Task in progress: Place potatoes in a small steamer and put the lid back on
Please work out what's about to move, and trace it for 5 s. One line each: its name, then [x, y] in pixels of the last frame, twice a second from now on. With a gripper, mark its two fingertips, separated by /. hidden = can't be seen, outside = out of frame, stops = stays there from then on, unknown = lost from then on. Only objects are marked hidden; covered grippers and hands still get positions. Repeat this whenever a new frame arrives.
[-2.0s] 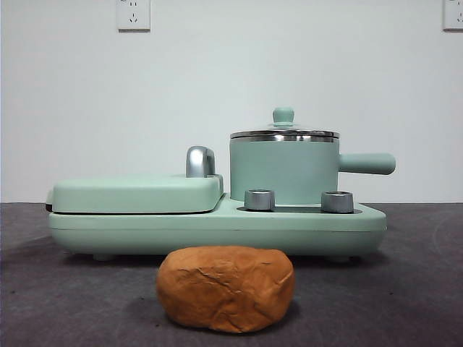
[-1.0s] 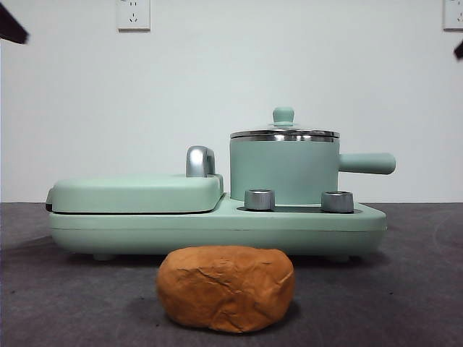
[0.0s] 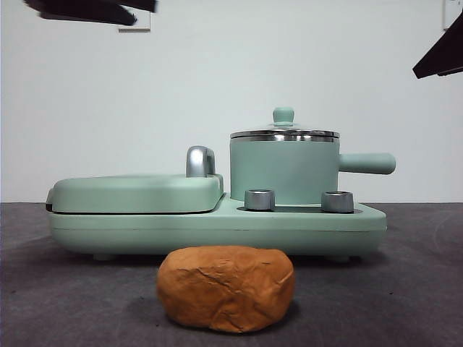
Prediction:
glass lid with green knob: [284, 127] [284, 127] [284, 127] [284, 127] [284, 127] [284, 127] [283, 119] [272, 73] [237, 15] [141, 21] [55, 9]
left gripper: [135, 22]/[156, 8] [207, 55]/[233, 45] [263, 83]/[289, 76] [276, 106]/[301, 101] [276, 121]/[300, 118] [282, 121]/[297, 118] [284, 110]/[295, 107] [276, 59]/[285, 55] outside outside outside
right gripper: [414, 71]/[419, 77] [412, 70]/[417, 76] [412, 70]/[417, 76] [410, 67]/[415, 73] [409, 65]/[414, 72] [409, 65]/[414, 72] [409, 65]/[414, 72] [409, 65]/[414, 72] [401, 64]/[421, 67] [364, 69]/[383, 75] [304, 133]/[332, 130]

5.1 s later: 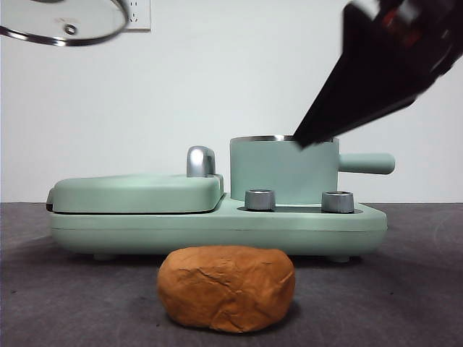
glass lid with green knob: [45, 7] [13, 13] [13, 13] [14, 11] [17, 9] [19, 12] [28, 17] [32, 20] [32, 20] [33, 19] [47, 11]
brown potato: [226, 288] [226, 288] [227, 289] [260, 198] [302, 60] [290, 65] [280, 136] hidden hidden hidden hidden
right gripper: [297, 142]/[326, 137] [234, 221]/[270, 208] [231, 283]/[265, 262] [264, 201]/[301, 184] [297, 55]/[339, 49] [283, 61]/[315, 58] [274, 140]/[301, 133] [276, 149]/[298, 146] [274, 78]/[307, 82] outside [414, 7]/[449, 14]

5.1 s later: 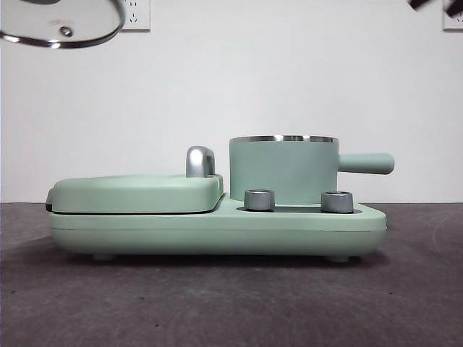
glass lid with green knob: [49, 10] [137, 18] [221, 62] [264, 96] [278, 113] [283, 125] stops
left gripper: outside [178, 9]/[188, 4] [221, 45]/[231, 40] [265, 83]/[276, 79] [279, 103]/[289, 99] [284, 117]/[295, 113] stops

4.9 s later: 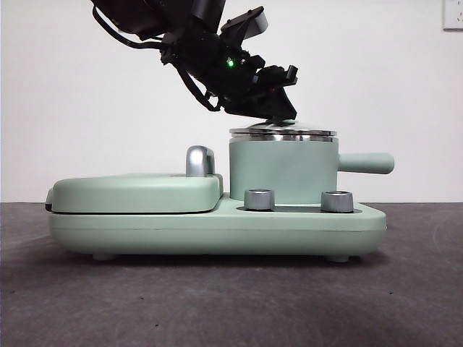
left gripper: [284, 118]/[296, 115] [284, 119]/[296, 116] [285, 120]/[297, 117] [286, 121]/[297, 118] [269, 118]/[297, 113] [227, 92]/[257, 80] [131, 82]/[163, 60] [30, 108]/[64, 75] [0, 96]/[14, 58] [0, 92]/[1, 52] [0, 90]/[0, 49]

